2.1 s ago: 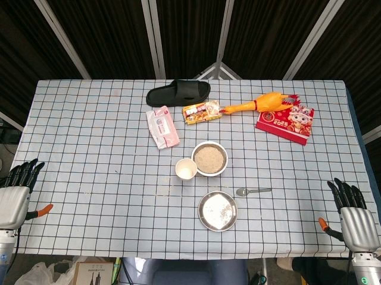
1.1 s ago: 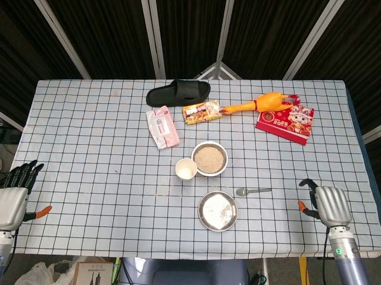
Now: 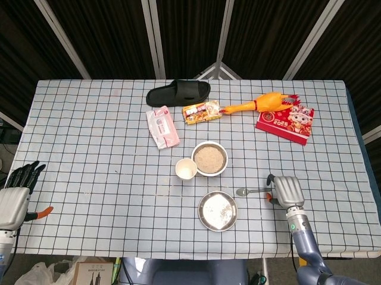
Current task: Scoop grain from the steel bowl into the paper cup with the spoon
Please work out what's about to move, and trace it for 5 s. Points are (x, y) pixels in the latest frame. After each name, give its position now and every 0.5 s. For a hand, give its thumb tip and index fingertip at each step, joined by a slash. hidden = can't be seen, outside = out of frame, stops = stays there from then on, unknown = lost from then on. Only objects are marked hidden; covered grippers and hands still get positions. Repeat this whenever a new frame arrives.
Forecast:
metal spoon: (252, 191) (252, 191) (252, 191) (252, 191) (253, 188) (258, 172) (249, 157) (233, 152) (225, 152) (221, 153) (219, 156)
right robot hand: (267, 194)/(267, 184) (266, 193)/(266, 185) (266, 192)/(266, 187) (266, 192)/(266, 188) (266, 191)/(266, 186) (272, 175)/(272, 171) (262, 159)/(261, 154) (241, 153)/(240, 148) (232, 152)/(231, 147) (227, 154)/(226, 149) (225, 156)/(223, 151)

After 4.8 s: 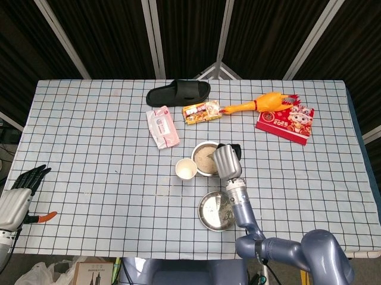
metal spoon: (219, 154) (220, 157) (222, 158) (224, 158) (225, 160) (222, 160) (216, 160) (204, 167) (200, 166) (197, 165) (194, 164)
right robot hand: (224, 155)/(223, 150) (226, 158)/(224, 153) (231, 159)/(230, 155) (235, 160)/(234, 155) (237, 162)/(237, 157) (237, 163)/(236, 158) (230, 163)/(230, 158) (217, 169)/(217, 164) (212, 168)/(211, 163) (207, 165)/(205, 160) (201, 163)/(198, 158)

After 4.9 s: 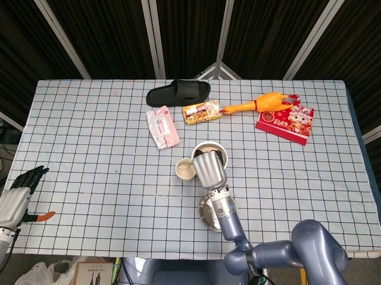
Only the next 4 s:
metal spoon: (194, 163) (192, 164) (194, 163) (196, 164) (212, 166) (227, 190) (235, 210) (232, 213) (229, 215)
left robot hand: (55, 213)/(49, 169) (54, 214)/(49, 172) (54, 214)/(49, 172) (54, 215)/(49, 172) (53, 215)/(49, 172) (50, 214)/(45, 171) (48, 213)/(42, 170) stops
right robot hand: (202, 163)/(199, 157) (198, 164)/(195, 159) (201, 162)/(198, 158) (205, 163)/(202, 158) (227, 166)/(225, 160) (242, 190)/(240, 185) (246, 210)/(244, 205) (245, 211)/(241, 201) (249, 208)/(242, 188)

